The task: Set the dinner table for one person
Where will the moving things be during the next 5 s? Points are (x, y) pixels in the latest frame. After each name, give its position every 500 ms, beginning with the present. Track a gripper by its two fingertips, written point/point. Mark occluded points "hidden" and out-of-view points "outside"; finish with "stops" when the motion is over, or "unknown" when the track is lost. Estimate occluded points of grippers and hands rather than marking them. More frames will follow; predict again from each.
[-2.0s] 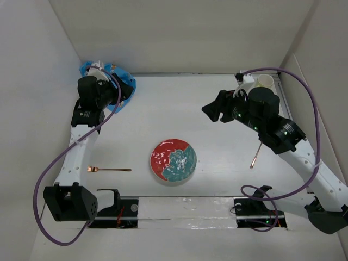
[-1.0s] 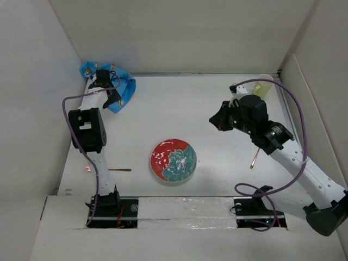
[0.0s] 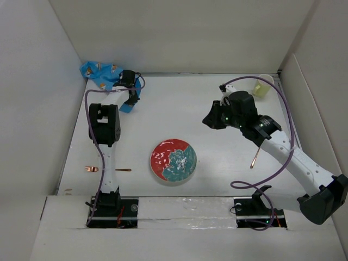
blue patterned placemat: (114, 84) (126, 95) (127, 96) (128, 97) (128, 97) (128, 97) (131, 96) (139, 94) (162, 108) (169, 116) (169, 116)
robot's left gripper: (133, 104)/(135, 103) (178, 114)/(180, 115) (151, 83)/(159, 81) (113, 106)/(122, 101) (114, 112)/(122, 109) (114, 110)/(117, 109) (112, 101)/(113, 100) (130, 77)/(131, 76) (187, 95)/(188, 94) (195, 104)/(205, 103) (121, 124)/(130, 116)
robot's right gripper: (202, 120)/(203, 120) (203, 117)/(205, 116) (202, 121)/(202, 121) (197, 130)/(201, 129) (194, 133)/(197, 132) (193, 134)/(196, 133) (188, 136)/(192, 136) (180, 124)/(190, 123) (195, 113)/(196, 113) (215, 125)/(223, 128) (209, 122)/(210, 122)

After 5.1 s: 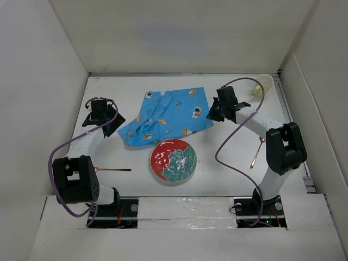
blue patterned placemat: (169, 116) (169, 116) (169, 116) (169, 116) (168, 116) (168, 115) (168, 114) (175, 116) (179, 118) (179, 118) (179, 114)
robot's left gripper: (115, 128)/(124, 121) (115, 138)/(122, 131) (115, 139)/(122, 132) (115, 136)/(122, 129) (116, 134)/(121, 129) (119, 130)/(120, 129) (117, 121)/(118, 120) (121, 139)/(128, 133) (122, 141)/(132, 135) (124, 135)/(129, 132) (124, 132)/(126, 132)
robot's right gripper: (207, 117)/(207, 117) (198, 114)/(204, 116) (198, 115)/(205, 116) (202, 115)/(202, 115) (203, 107)/(203, 107) (204, 108)/(204, 108) (210, 98)/(210, 98) (223, 128)/(223, 128) (225, 130)/(225, 130) (224, 129)/(224, 129) (224, 127)/(224, 127)

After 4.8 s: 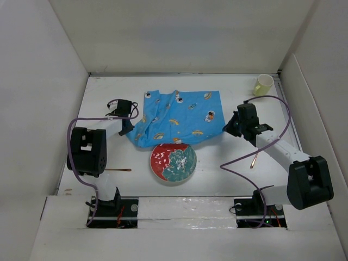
blue patterned placemat: (179, 118) (179, 109) (179, 99) (176, 96) (178, 68) (179, 85) (180, 104) (180, 111) (180, 116) stops
robot's left gripper: (124, 133)/(127, 131) (126, 133)/(127, 132) (109, 65)/(110, 64) (106, 48)/(107, 47) (108, 47)/(109, 46) (123, 100)/(123, 99) (127, 129)/(128, 128) (124, 137)/(125, 136) (124, 140)/(125, 139) (120, 137)/(127, 131) (129, 111)/(130, 110)
robot's right gripper: (224, 128)/(224, 128) (224, 122)/(224, 122) (240, 74)/(240, 74) (252, 54)/(252, 54) (246, 38)/(246, 38) (233, 92)/(233, 92) (229, 121)/(229, 121) (231, 128)/(231, 128) (234, 136)/(234, 136) (235, 129)/(239, 132) (201, 153)/(208, 156)

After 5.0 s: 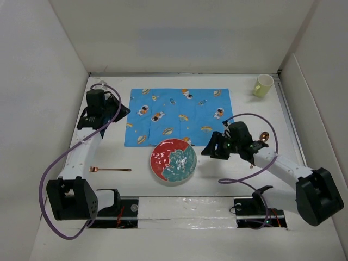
red and teal plate: (173, 160) (173, 160) (169, 159) (173, 119) (178, 108) (178, 110) stops
robot's left gripper: (129, 111)/(130, 110) (132, 110)/(134, 109) (130, 112)/(134, 110) (132, 110)/(138, 107) (133, 109)/(139, 106) (131, 106)/(137, 103) (124, 80)/(128, 78) (123, 88)/(124, 87) (134, 123)/(137, 122) (135, 123)/(142, 122) (149, 123)/(158, 125)
robot's right gripper: (201, 153)/(208, 156) (191, 159)/(194, 161) (186, 160)/(186, 160) (185, 116)/(185, 116) (191, 112)/(191, 112) (190, 114)/(191, 115) (195, 112)/(199, 115) (166, 128)/(166, 128) (241, 69)/(243, 71) (272, 77)/(276, 85) (268, 82)/(273, 90)

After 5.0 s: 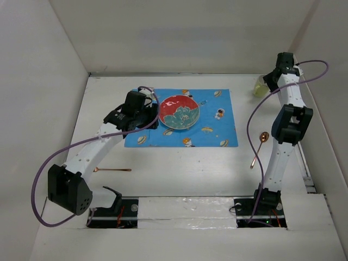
pale yellow mug: (263, 85) (257, 87) (225, 81) (223, 88) (222, 92) stops
copper spoon: (259, 150) (259, 150) (259, 150) (259, 150) (259, 150) (259, 150) (259, 150) (259, 149) (251, 141) (217, 117) (206, 117)
robot's left gripper: (149, 122)/(158, 124) (150, 118)/(158, 119) (150, 117)/(159, 118) (148, 118)/(157, 119) (148, 120)/(157, 120) (154, 121)/(155, 121) (157, 127)/(161, 127) (155, 124)/(160, 125) (153, 123)/(158, 123) (147, 116)/(155, 116) (145, 114)/(154, 114)
robot's right gripper: (268, 83)/(272, 91) (265, 90)/(265, 90) (234, 83)/(234, 83) (233, 89)/(233, 89) (229, 88)/(233, 91) (264, 96)/(264, 96) (257, 144)/(262, 150) (259, 145)/(260, 147) (257, 136)/(257, 136) (216, 111)/(216, 111) (208, 116)/(208, 116)

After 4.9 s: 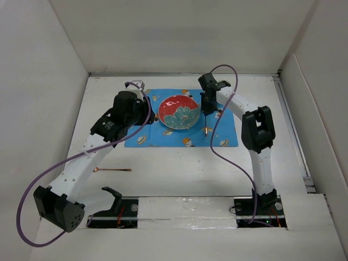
copper fork: (108, 170) (108, 170) (108, 170) (108, 170) (108, 170) (109, 165) (127, 121) (140, 113) (144, 115) stops
robot's left gripper: (146, 114)/(154, 114) (144, 115)/(152, 115) (137, 99)/(139, 99) (91, 105)/(99, 101) (92, 106)/(101, 101) (90, 106)/(100, 102) (103, 110)/(114, 107) (116, 119)/(125, 116) (117, 121)/(127, 118) (115, 118)/(128, 114) (119, 93)/(135, 88)
robot's right gripper: (207, 115)/(207, 115) (209, 116)/(213, 116) (178, 115)/(178, 115) (120, 170)/(127, 162) (111, 177)/(117, 167) (114, 165)/(114, 165) (128, 117)/(128, 117) (142, 118)/(142, 118) (146, 119)/(146, 119) (140, 114)/(147, 116) (245, 70)/(248, 73)

